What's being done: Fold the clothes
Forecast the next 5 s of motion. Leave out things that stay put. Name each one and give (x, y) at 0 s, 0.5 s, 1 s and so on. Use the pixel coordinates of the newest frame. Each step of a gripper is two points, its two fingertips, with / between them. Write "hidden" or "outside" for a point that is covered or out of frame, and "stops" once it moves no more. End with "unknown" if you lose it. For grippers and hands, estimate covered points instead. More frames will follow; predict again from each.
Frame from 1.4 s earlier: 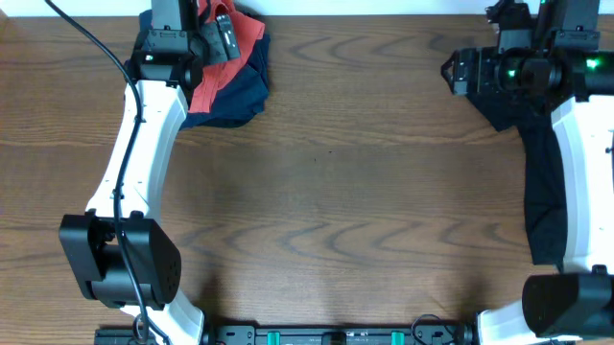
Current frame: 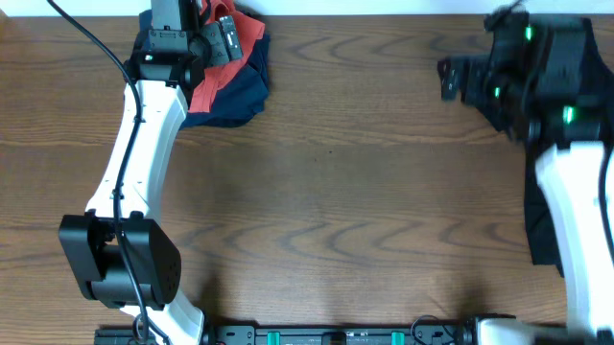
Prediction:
robot's left gripper: (180, 37)/(228, 28) (180, 37)/(229, 28) (180, 37)/(229, 28) (180, 37)/(229, 28) (180, 37)/(229, 28) (180, 37)/(229, 28) (176, 56)/(224, 47) (153, 63)/(211, 62) (155, 156)/(211, 156) (164, 188)/(216, 189) (164, 196)/(216, 196)
robot's right gripper: (439, 69)/(493, 63) (443, 154)/(499, 142) (439, 184)/(494, 174) (436, 193)/(490, 183) stops

